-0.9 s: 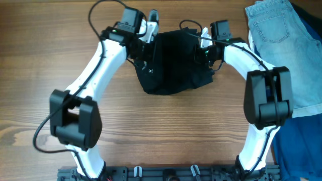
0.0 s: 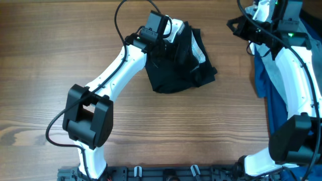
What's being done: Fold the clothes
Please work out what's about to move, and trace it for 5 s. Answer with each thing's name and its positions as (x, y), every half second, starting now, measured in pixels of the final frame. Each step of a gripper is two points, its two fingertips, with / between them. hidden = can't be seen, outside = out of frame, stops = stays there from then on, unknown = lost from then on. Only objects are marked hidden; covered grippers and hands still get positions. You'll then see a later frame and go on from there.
black garment: (179, 59) (178, 58) (155, 53) (117, 44) (84, 38) (64, 37) stops
robot's left gripper: (173, 46)/(192, 54) (179, 70)/(194, 86) (172, 75)/(182, 91) (162, 62)/(162, 63) (91, 41)/(92, 41) (76, 44)/(93, 35) (65, 19)/(90, 7) stops
robot's right gripper: (229, 24)/(229, 24) (229, 29)/(230, 29) (230, 29)/(231, 29) (231, 30)/(231, 30) (230, 30)/(231, 31) (226, 32)/(233, 34) (223, 24)/(245, 23) (231, 21)/(250, 31) (217, 48)/(247, 34) (215, 94)/(242, 84) (215, 99)/(241, 90)

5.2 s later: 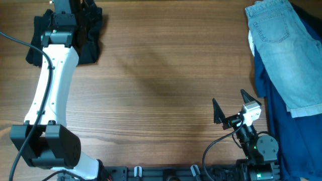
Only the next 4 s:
robot's left gripper: (66, 18)/(91, 5) (66, 18)/(91, 6) (55, 38)/(83, 29) (74, 87)/(102, 87) (79, 94)/(106, 95) stops

